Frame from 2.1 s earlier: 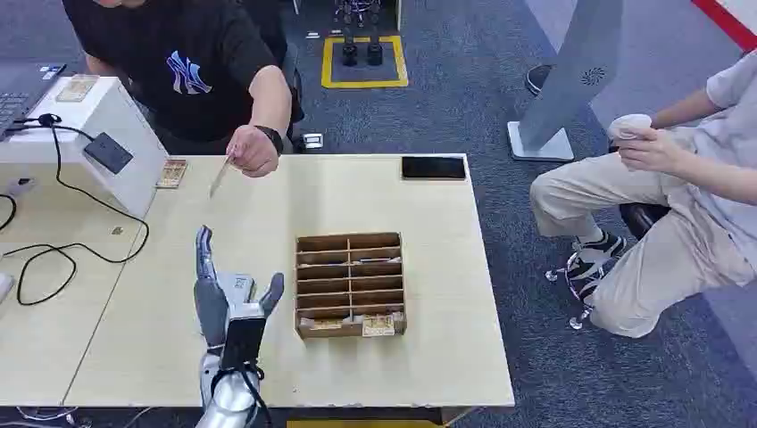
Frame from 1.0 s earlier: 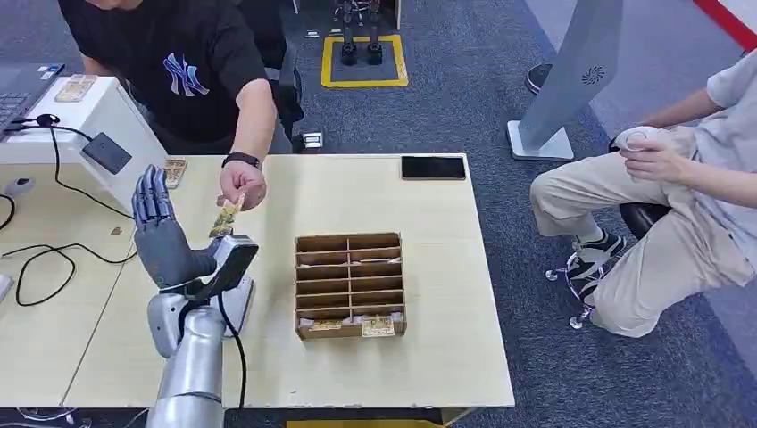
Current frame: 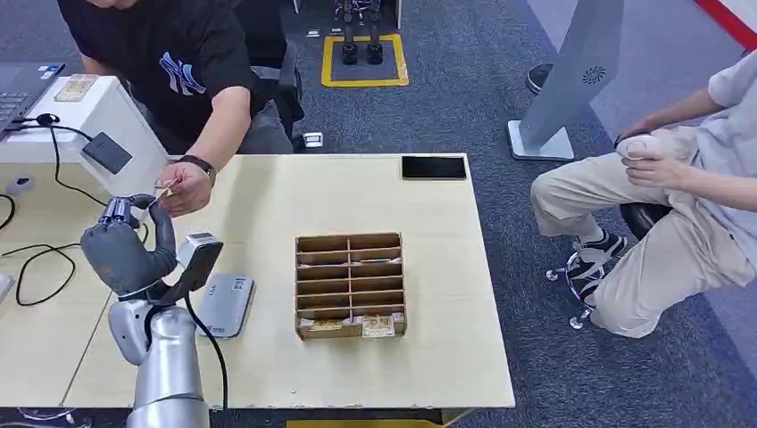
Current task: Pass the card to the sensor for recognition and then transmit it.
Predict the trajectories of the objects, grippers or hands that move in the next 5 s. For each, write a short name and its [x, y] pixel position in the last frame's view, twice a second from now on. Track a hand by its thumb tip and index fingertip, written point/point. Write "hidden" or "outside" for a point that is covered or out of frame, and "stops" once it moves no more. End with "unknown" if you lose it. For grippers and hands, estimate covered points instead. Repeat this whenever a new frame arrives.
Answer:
yellow patterned card: [155, 197] [143, 210] [143, 219] [157, 247] [171, 269] [185, 284] [201, 286] [210, 283] [212, 280] [213, 262] [215, 189]
grey card reader: [225, 305] [225, 305] [225, 305] [221, 300] [208, 293] [193, 286] [193, 285] [193, 285] [194, 285] [198, 287] [213, 298]
round white device: [638, 148] [634, 155] [626, 192] [620, 218] [616, 230] [615, 233] [616, 242] [620, 231] [636, 167] [647, 99] [612, 107]
left robot hand: [155, 205]/[151, 197] [155, 210]/[151, 203] [154, 216]/[150, 209] [162, 250]/[158, 241] [175, 276]/[169, 266] [189, 294]/[183, 283] [207, 299]/[201, 288] [217, 299]/[212, 287] [214, 293]/[209, 283] [206, 270]/[199, 263] [205, 195]/[193, 191]
left person's hand with watch: [160, 184]/[164, 197] [213, 231]/[240, 259] [220, 234]/[235, 249] [206, 250]/[218, 263] [194, 251]/[197, 266] [185, 245]/[180, 264] [186, 246]/[181, 263] [189, 247]/[184, 263] [191, 248]/[185, 264] [197, 249]/[194, 266] [215, 236]/[224, 254]
right person's left hand: [628, 151]/[622, 161] [625, 160]/[619, 169] [615, 194]/[615, 206] [621, 218]/[611, 229] [616, 229]/[607, 239] [607, 232]/[604, 240] [613, 240]/[606, 248] [621, 221]/[607, 236] [640, 156]/[617, 170] [652, 89]/[625, 101] [615, 98]/[591, 112]

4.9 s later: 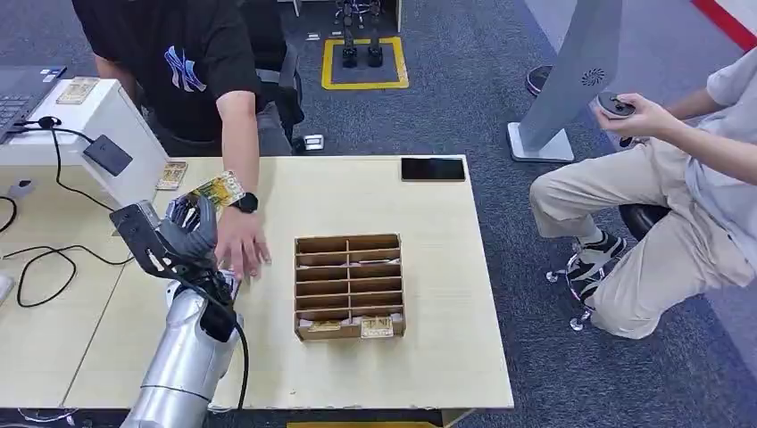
yellow patterned card: [216, 193] [209, 176] [195, 175] [181, 174] [170, 173] stops
grey card reader: [212, 297] [218, 303] [218, 303] [218, 303] [218, 303] [218, 303] [218, 303] [225, 306] [238, 311] [241, 320] [241, 320]
round white device: [615, 106] [597, 111] hidden hidden hidden hidden hidden hidden hidden hidden hidden
left robot hand: [205, 199]/[193, 194] [206, 181]/[193, 179] [199, 178]/[181, 174] [193, 174]/[168, 170] [182, 174]/[157, 166] [154, 189]/[151, 165] [197, 265]/[172, 188] [263, 321]/[225, 221] [314, 335]/[286, 252] [334, 322]/[326, 259] [350, 326]/[367, 270]
left person's hand with watch: [216, 254]/[226, 274] [211, 162]/[216, 174] [194, 162]/[199, 175] [177, 163]/[182, 177] [162, 160]/[167, 177] [158, 146]/[161, 171] [182, 187]/[182, 208] [208, 237]/[211, 251] [223, 270]/[232, 279] [269, 252]/[280, 254] [281, 256]/[293, 254]
right person's left hand: [619, 97]/[595, 111] [598, 100]/[576, 116] [653, 100]/[633, 118] [708, 100]/[691, 120] [752, 99]/[737, 122] outside outside outside [714, 104]/[713, 117] [710, 108]/[707, 118] [701, 113]/[699, 122]

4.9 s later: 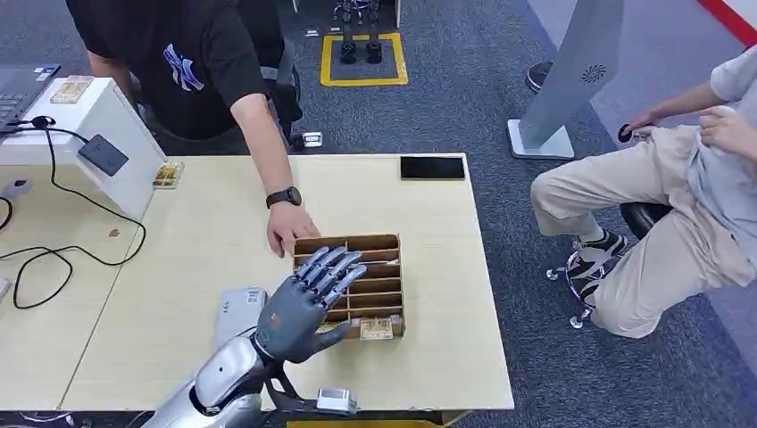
wooden compartment box: [349, 285] [349, 285] [356, 288] [367, 292] [371, 292] [373, 291] [374, 288] stops
round white device: hidden [702, 123] [691, 128] [678, 135] [674, 137] [671, 138] [672, 136] [670, 137] [668, 140] stops
left robot hand: [349, 325]/[364, 268] [354, 330]/[380, 278] [352, 333]/[381, 278] [350, 337]/[382, 280] [354, 334]/[384, 284] [353, 332]/[381, 285] [347, 324]/[360, 303] [345, 323]/[357, 290] [345, 323]/[362, 269] [346, 322]/[353, 295] [345, 321]/[350, 310]
left person's hand with watch: [280, 255]/[293, 253] [286, 259]/[294, 256] [294, 258]/[303, 247] [315, 261]/[327, 248] [319, 259]/[332, 246] [319, 239]/[349, 227] [338, 248]/[353, 240] [339, 251]/[357, 247] [340, 250]/[360, 253] [345, 240]/[362, 245] [346, 239]/[362, 245]
right person's left hand: [703, 112]/[700, 122] [692, 115]/[690, 126] [679, 123]/[673, 133] [666, 130]/[660, 140] [663, 134]/[659, 144] [661, 136]/[656, 146] [660, 132]/[656, 143] [658, 134]/[655, 145] [656, 137]/[654, 148] stops

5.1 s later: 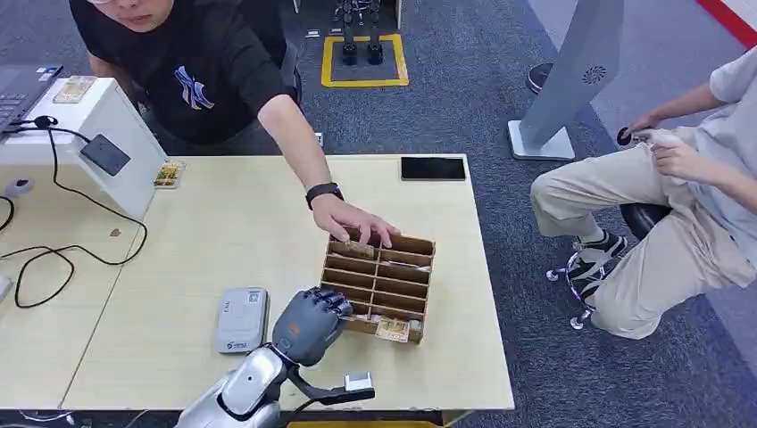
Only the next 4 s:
yellow patterned card: [338, 317] [338, 317] [327, 300] [270, 217] [222, 143] [211, 109] [207, 96] [201, 107] [191, 125]
round white device: [666, 143] [677, 131] [717, 77] [698, 39] [674, 12] [629, 30] [636, 41] [663, 48] [683, 57]
left robot hand: [344, 320]/[350, 312] [344, 320]/[349, 313] [332, 304]/[334, 297] [269, 221]/[260, 215] [217, 148]/[199, 143] [207, 115]/[190, 109] [205, 102]/[188, 96] [206, 112]/[182, 104] [207, 127]/[173, 117]
left person's hand with watch: [347, 239]/[362, 245] [335, 227]/[366, 237] [308, 222]/[329, 234] [301, 210]/[332, 229] [286, 185]/[320, 209] [244, 112]/[253, 129] [228, 83]/[227, 98] [217, 98]/[214, 106] [197, 123]/[192, 120]
right person's left hand: [654, 142]/[653, 151] [664, 129]/[660, 139] [709, 75]/[690, 86] [707, 35]/[674, 40] [695, 5]/[652, 7] [644, 20]/[604, 30] [652, 29]/[604, 46] [693, 34]/[628, 58] [729, 40]/[647, 71]

